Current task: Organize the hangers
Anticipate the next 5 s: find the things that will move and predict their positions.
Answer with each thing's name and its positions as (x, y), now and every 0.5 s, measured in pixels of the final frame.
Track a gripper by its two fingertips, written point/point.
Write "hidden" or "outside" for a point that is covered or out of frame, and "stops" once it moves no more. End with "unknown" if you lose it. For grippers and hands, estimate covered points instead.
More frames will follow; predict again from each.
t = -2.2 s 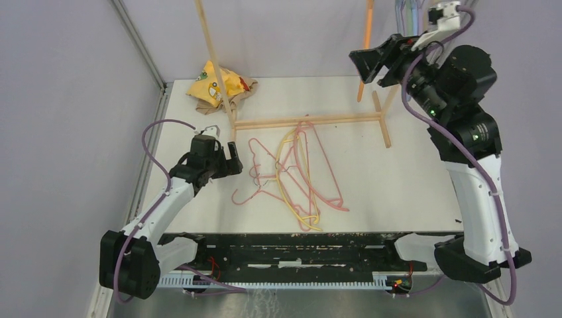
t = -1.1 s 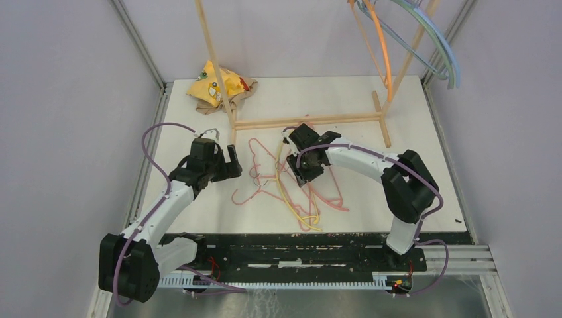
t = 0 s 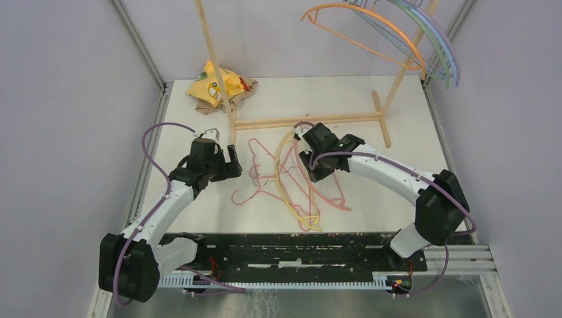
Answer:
pink plastic hanger: (320, 167) (320, 167) (320, 167) (307, 154) (290, 108) (297, 55) (304, 37) (323, 39) (343, 42) stops
blue plastic hanger: (413, 35) (417, 39) (415, 37) (414, 37) (414, 37) (415, 37) (417, 37) (419, 39) (416, 41) (406, 43) (399, 43)
green plastic hanger: (407, 36) (412, 39) (410, 37) (409, 37) (409, 37) (410, 37) (412, 37) (414, 39) (411, 41) (402, 43) (397, 43)
purple plastic hanger: (417, 36) (420, 39) (418, 37) (417, 37) (417, 37) (418, 37) (419, 37) (421, 39) (419, 41) (410, 43) (405, 43)
robot's left gripper: (217, 173)/(241, 169) (217, 173)/(241, 169) (217, 173)/(240, 169) (217, 173)/(240, 169) (217, 173)/(241, 168) (218, 141)/(242, 138) (218, 141)/(242, 139) (219, 142)/(243, 140) (220, 147)/(244, 144) (220, 150)/(244, 148) (219, 160)/(242, 157)
robot's right gripper: (312, 179)/(317, 176) (318, 196)/(325, 191) (316, 192)/(316, 192) (302, 173)/(302, 173) (282, 125)/(282, 125) (285, 60)/(285, 60) (293, 47)/(293, 47) (311, 49)/(311, 49) (334, 51)/(339, 52) (334, 49)/(350, 51) (303, 70)/(319, 62)

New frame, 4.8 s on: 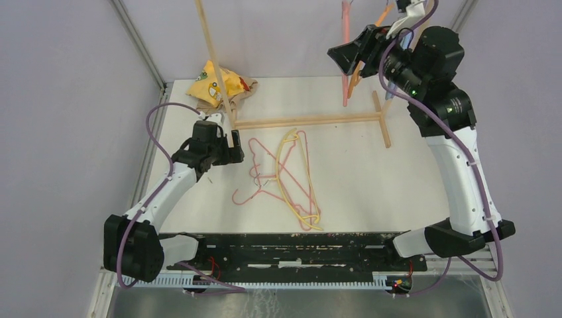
yellow plastic hanger: (296, 180) (296, 180) (296, 180) (296, 180) (296, 180) (293, 165) (271, 126) (256, 72) (266, 49) (283, 43) (310, 41)
blue plastic hanger: (402, 44) (393, 41) (389, 40) (391, 42) (393, 43) (395, 43) (398, 44) (401, 44) (405, 45) (409, 46) (411, 45)
robot's left gripper: (219, 157)/(243, 154) (216, 159)/(240, 157) (213, 170)/(237, 168) stops
robot's right gripper: (330, 50)/(347, 47) (266, 127)/(279, 118) (278, 198)/(286, 190) (278, 204)/(286, 197) (283, 200)/(285, 199) (286, 187)/(286, 187) (259, 147)/(259, 147) (239, 78)/(239, 78) (251, 46)/(251, 46) (274, 37)/(274, 37) (307, 33)/(307, 33)

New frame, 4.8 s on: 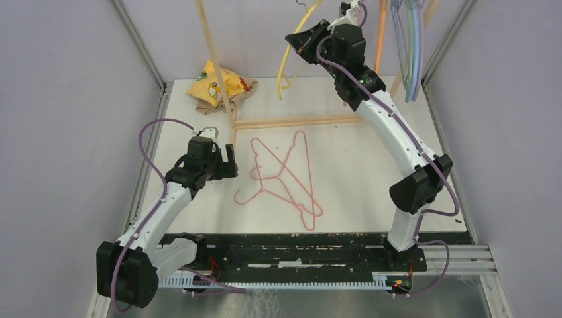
pink plastic hanger: (351, 46) (363, 44) (370, 44) (376, 46) (374, 46) stops
yellow plastic hanger: (299, 42) (326, 40) (324, 37) (328, 40) (328, 40) (326, 38) (329, 41) (325, 38) (330, 40) (326, 39) (323, 37)
pink wire hanger: (293, 179) (293, 179) (293, 179) (293, 179) (293, 179) (293, 179) (288, 179) (286, 154) (260, 119) (239, 79) (249, 53)
pink wire hanger: (275, 180) (275, 180) (275, 180) (275, 180) (275, 180) (274, 180) (273, 177) (265, 175) (261, 179) stops
blue plastic hanger: (411, 46) (411, 44) (397, 44) stops
green plastic hanger: (407, 46) (407, 44) (394, 44) stops
purple plastic hanger: (415, 46) (416, 44) (403, 44) stops
robot's right gripper: (290, 37)/(290, 37) (320, 32)/(320, 32) (324, 34)/(333, 43) (307, 74)/(320, 70) (285, 184)/(293, 176) (283, 196)/(289, 192) (280, 193)/(284, 191) (281, 169)/(281, 169) (255, 131)/(255, 131) (220, 92)/(220, 92) (240, 50)/(240, 50)

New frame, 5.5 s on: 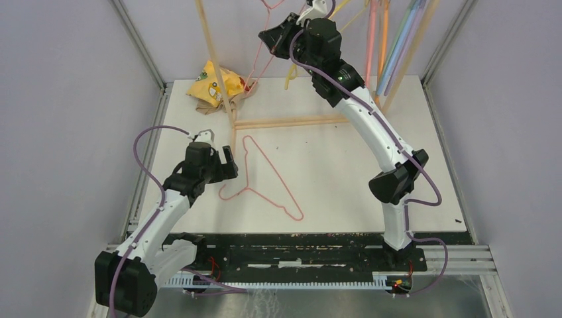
yellow plastic hanger: (324, 38) (328, 39) (335, 43) (339, 43) (343, 42) (344, 43) (344, 44) (340, 45) (338, 46) (335, 45) (332, 44)
pink wire hanger: (268, 37) (278, 40) (295, 43) (305, 40) (308, 38) stops
robot's right gripper: (261, 34)/(261, 34) (265, 44)/(265, 44) (289, 44)/(289, 44) (295, 45)/(302, 49) (294, 63)/(310, 61) (281, 183)/(291, 174) (274, 205)/(280, 197) (271, 205)/(275, 200) (270, 202)/(270, 202) (273, 189)/(273, 189) (273, 188)/(273, 188)

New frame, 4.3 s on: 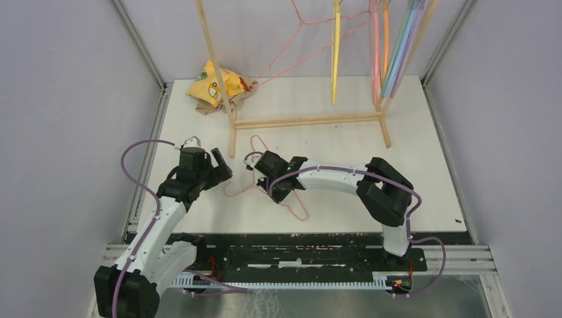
pink wire hanger: (267, 180) (268, 177) (268, 174) (265, 172) (260, 171) (256, 170) (255, 163) (251, 154) (237, 125) (230, 93) (232, 64)
robot's left gripper: (208, 181)/(230, 170) (212, 183)/(231, 170) (223, 176)/(234, 166) (232, 171)/(233, 169) (228, 159)/(229, 159) (227, 150)/(228, 150) (225, 145)/(231, 138) (197, 155)/(218, 141) (180, 152)/(203, 138) (193, 152)/(217, 139) (195, 152)/(219, 140)
robot's right gripper: (275, 199)/(275, 199) (272, 187)/(272, 187) (273, 189)/(273, 189) (271, 189)/(271, 189) (268, 184)/(276, 178) (254, 189)/(262, 182) (262, 186)/(262, 186) (259, 180)/(259, 180) (239, 154)/(239, 154) (225, 143)/(225, 143) (214, 88)/(214, 88)

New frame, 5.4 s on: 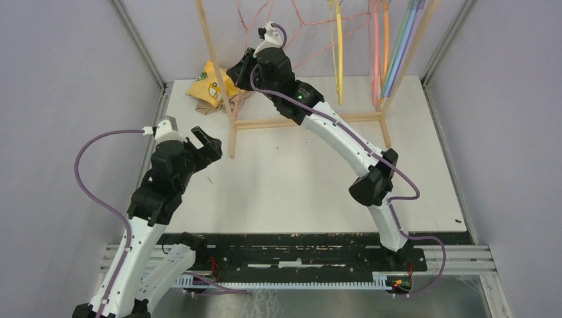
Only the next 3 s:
pink wire hanger: (309, 37) (309, 37) (307, 37) (310, 41) (316, 46) (325, 46) (307, 42)
pink wire hanger: (251, 49) (258, 42) (273, 42) (279, 44) stops
robot's left gripper: (196, 152)/(219, 140) (198, 153)/(221, 141) (199, 155)/(223, 143) (200, 156)/(224, 145) (204, 160)/(228, 150) (208, 166)/(233, 159) (210, 163)/(235, 158)
robot's right gripper: (227, 72)/(227, 72) (235, 60)/(235, 60) (252, 56)/(252, 56) (248, 57)/(269, 64) (256, 75)/(280, 75) (278, 135)/(302, 125) (299, 161)/(321, 149)

